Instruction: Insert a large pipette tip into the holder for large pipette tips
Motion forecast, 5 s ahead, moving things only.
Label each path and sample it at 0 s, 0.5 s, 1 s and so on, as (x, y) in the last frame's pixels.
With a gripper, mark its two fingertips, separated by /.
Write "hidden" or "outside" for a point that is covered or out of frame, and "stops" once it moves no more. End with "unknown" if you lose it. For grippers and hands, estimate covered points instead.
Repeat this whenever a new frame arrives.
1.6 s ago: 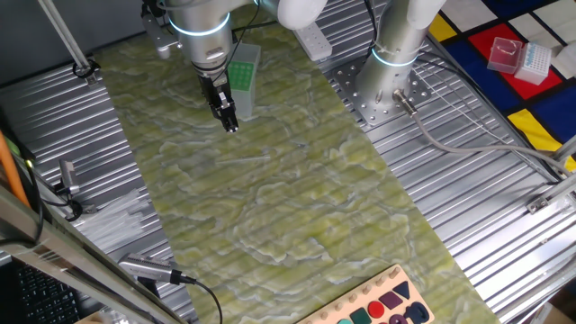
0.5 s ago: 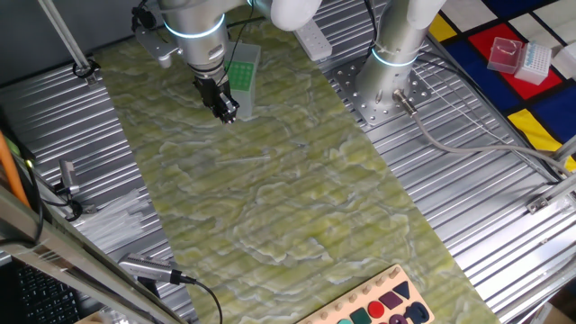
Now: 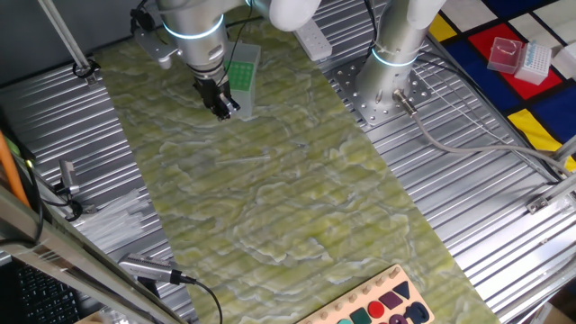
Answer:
gripper: (223, 120)/(223, 120) (223, 124)/(223, 124) (223, 134)/(223, 134) (225, 135)/(225, 135) (225, 134)/(225, 134) (224, 135)/(224, 135) (224, 134)/(224, 134) (224, 134)/(224, 134) (225, 134)/(225, 134) (243, 143)/(241, 139) (251, 147)/(248, 141)

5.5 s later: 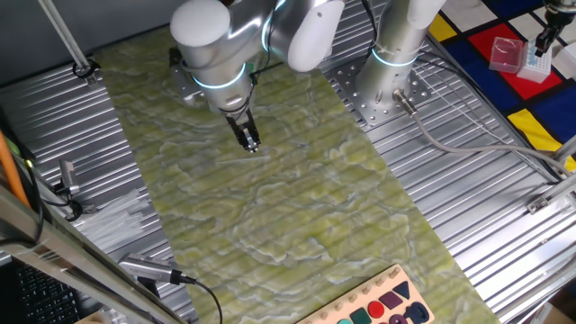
gripper: (253, 149)/(250, 144) (255, 149)/(251, 144) (257, 148)/(251, 144) (259, 147)/(251, 146) (264, 147)/(257, 148) (265, 148)/(258, 150) (265, 147)/(259, 151) (265, 148)/(259, 152) (265, 147)/(259, 152) (265, 148)/(260, 153) (266, 151)/(261, 156)

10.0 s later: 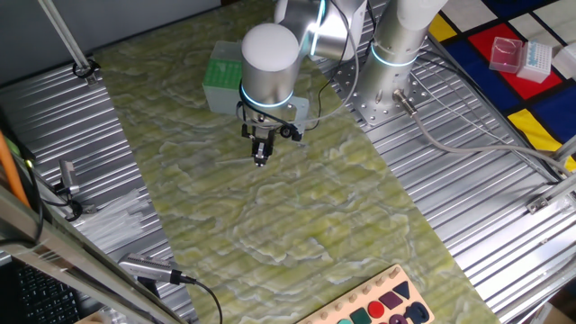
gripper: (265, 149)/(262, 162) (266, 149)/(262, 162) (266, 152)/(262, 158) (266, 152)/(262, 157) (266, 147)/(262, 151) (264, 148)/(263, 148) (265, 148)/(263, 148) (265, 149)/(265, 149) (268, 151)/(268, 151) stops

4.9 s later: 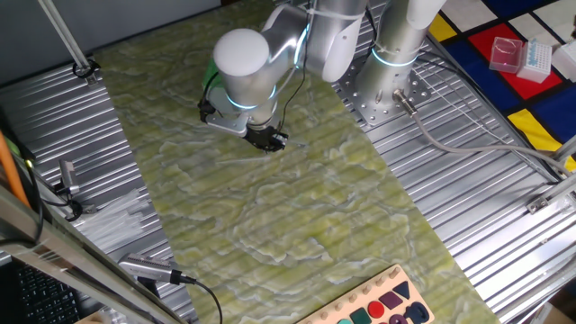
large clear pipette tip: (245, 159) (244, 163) (244, 165) (244, 168) (243, 171) (243, 174) (242, 176) (242, 177) stops
small white tip box with clear lid: (521, 59) (521, 59) (521, 59) (521, 59) (521, 59) (518, 57) (514, 54) stops
gripper: (268, 152)/(268, 152) (269, 155)/(269, 155) (269, 159)/(269, 159) (266, 162)/(266, 162) (265, 167)/(265, 167) (263, 173)/(263, 173) (261, 177)/(261, 177) (258, 178)/(258, 178) (256, 182)/(256, 182) (258, 187)/(255, 182) (258, 187)/(254, 181)

